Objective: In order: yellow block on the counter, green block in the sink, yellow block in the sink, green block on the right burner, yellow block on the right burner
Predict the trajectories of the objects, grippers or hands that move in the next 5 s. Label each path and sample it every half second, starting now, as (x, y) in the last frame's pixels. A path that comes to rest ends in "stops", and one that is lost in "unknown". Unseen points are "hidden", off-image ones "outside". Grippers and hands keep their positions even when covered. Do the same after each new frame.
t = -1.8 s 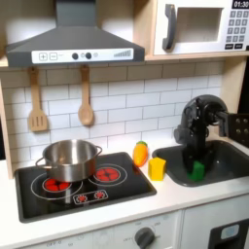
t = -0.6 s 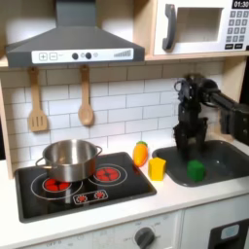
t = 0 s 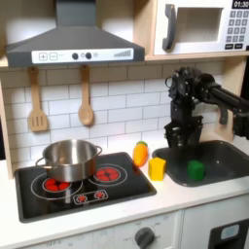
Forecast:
gripper: (182, 143) (178, 152) (174, 148) (172, 145) (172, 145) (170, 149) (162, 153) (162, 156) (162, 161) (161, 164) (160, 166)

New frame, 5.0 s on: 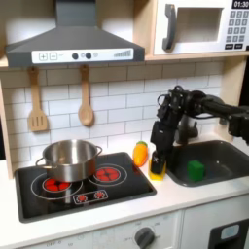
yellow block: (157, 168) (154, 167) (154, 167) (156, 166) (163, 160) (177, 153) (181, 156) (180, 163) (181, 170) (182, 174) (180, 174)
gripper: (160, 166) (159, 166) (158, 166) (162, 162) (168, 158) (183, 151) (187, 156) (184, 162) (184, 168) (186, 174) (184, 175)

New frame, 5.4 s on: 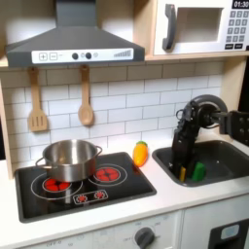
gripper: (180, 172) (182, 172) (184, 161) (186, 155) (194, 154) (199, 155) (198, 160) (195, 162) (195, 163) (196, 170) (197, 171)

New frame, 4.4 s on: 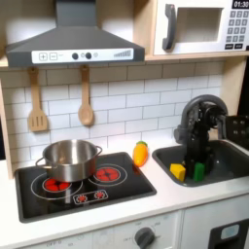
green block: (196, 170) (199, 170) (196, 165) (185, 150) (170, 148) (158, 159) (144, 168) (128, 168) (123, 168) stops
gripper: (196, 169) (197, 171) (199, 166) (186, 146) (168, 148) (156, 159) (141, 170) (123, 170) (120, 172) (127, 170) (142, 146)

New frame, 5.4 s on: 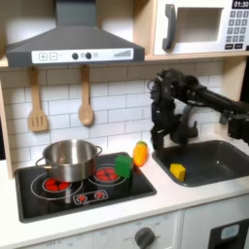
yellow block: (178, 173) (178, 173) (178, 173) (178, 173) (178, 173) (178, 173) (178, 173) (178, 173) (178, 173) (176, 167) (177, 160)
gripper: (166, 143) (188, 150) (196, 152) (190, 156) (180, 159) (178, 168) (181, 173) (181, 174) (179, 173) (180, 172) (182, 158)

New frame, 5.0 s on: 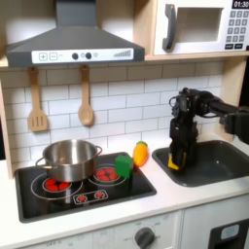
yellow block: (177, 160) (176, 159) (172, 167) (170, 169) (153, 168) (143, 173) (132, 176) (121, 175) (114, 174) stops
gripper: (182, 158) (181, 155) (176, 165) (176, 168) (159, 168) (149, 171) (140, 174) (128, 174) (121, 172) (120, 174) (127, 167)

